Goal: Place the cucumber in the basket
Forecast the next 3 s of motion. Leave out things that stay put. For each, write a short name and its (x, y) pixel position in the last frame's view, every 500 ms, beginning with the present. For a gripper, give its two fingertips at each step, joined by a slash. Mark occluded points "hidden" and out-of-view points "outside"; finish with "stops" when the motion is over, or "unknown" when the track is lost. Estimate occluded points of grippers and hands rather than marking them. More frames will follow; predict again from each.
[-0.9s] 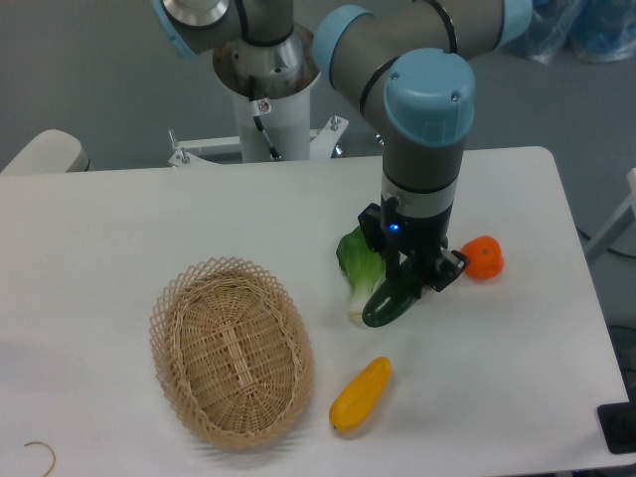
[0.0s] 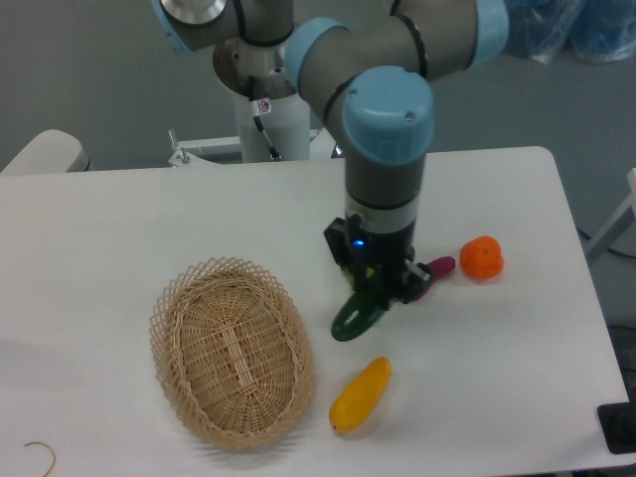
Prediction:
dark green cucumber: (376, 296) (295, 299) (255, 324) (244, 347) (237, 351) stops
gripper: (387, 306)/(366, 293) (308, 299)/(286, 289) (266, 320)/(243, 316) (255, 350)/(233, 347) (251, 351)/(225, 347) (286, 357)/(230, 350) (388, 332)/(326, 319)

